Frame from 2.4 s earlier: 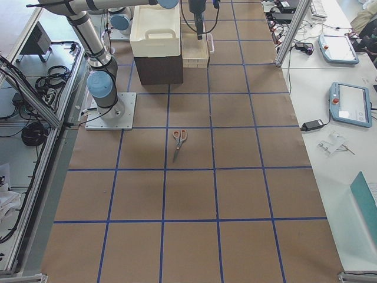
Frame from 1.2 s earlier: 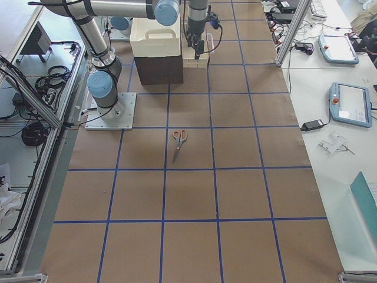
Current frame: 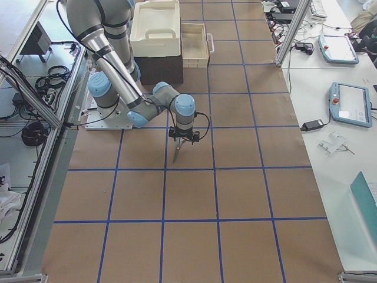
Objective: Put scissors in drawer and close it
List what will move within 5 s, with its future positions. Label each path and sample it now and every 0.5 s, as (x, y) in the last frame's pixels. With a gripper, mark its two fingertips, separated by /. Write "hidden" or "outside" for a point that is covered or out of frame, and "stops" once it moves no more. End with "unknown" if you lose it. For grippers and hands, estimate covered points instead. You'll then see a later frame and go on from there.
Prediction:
orange-handled scissors: (178, 143) (178, 143) (178, 143) (179, 143) (180, 144) (184, 139) (194, 103) (205, 66) (204, 45) (199, 32) (197, 30)
robot's right gripper: (177, 140)/(193, 143) (174, 143)/(189, 144) (173, 143)/(187, 144) (175, 144)/(184, 145) (177, 145)/(182, 145) (181, 144)/(187, 144) (194, 121)/(201, 122) (205, 71)/(211, 71) (200, 43)/(206, 43) (195, 33)/(201, 33) (193, 33)/(198, 33)

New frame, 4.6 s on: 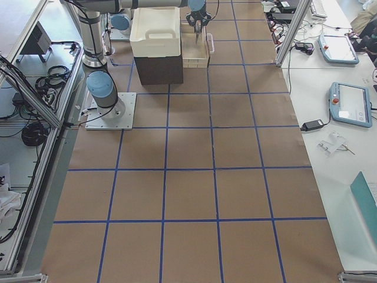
orange-handled scissors: (198, 29) (196, 31) (194, 32) (193, 35) (193, 38) (192, 42) stops
robot's left gripper: outside outside outside outside outside outside outside outside outside/(208, 5) (212, 11)/(214, 19) (215, 27)/(219, 35)
robot's right gripper: (195, 32)/(200, 32) (193, 33)/(198, 33) (191, 37)/(196, 37) (190, 38)/(195, 38) (187, 36)/(200, 37) (194, 31)/(209, 32) (199, 32)/(215, 35) (201, 30)/(212, 38) (204, 28)/(208, 38) stops

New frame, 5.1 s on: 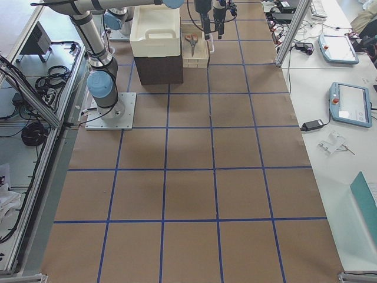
orange-handled scissors: (192, 43) (192, 43) (191, 43) (191, 43) (190, 43) (187, 43) (185, 43) (183, 43) hidden hidden hidden
wooden drawer with white handle: (195, 45) (195, 45) (194, 45) (193, 45) (192, 45) (190, 45) (187, 45) (185, 45) (181, 45) (177, 45) (175, 45)
robot's left gripper: (215, 30)/(219, 39) (214, 37)/(217, 45) (210, 37)/(213, 46) (208, 36)/(211, 45) (206, 35)/(209, 44) (203, 34)/(206, 43) (200, 32)/(203, 42) (197, 32)/(200, 41) (194, 31)/(197, 41) (190, 30)/(193, 40) (188, 30)/(190, 41)

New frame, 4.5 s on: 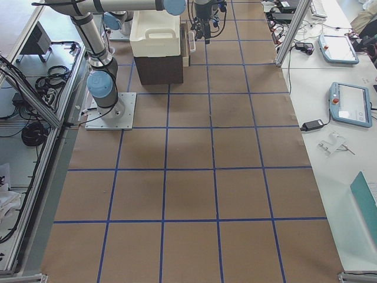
robot's left gripper: (191, 30)/(193, 40) (188, 30)/(190, 41) (186, 31)/(188, 41) (185, 30)/(186, 41) (184, 30)/(185, 41) (191, 30)/(193, 40) (207, 17)/(209, 26) outside outside outside outside

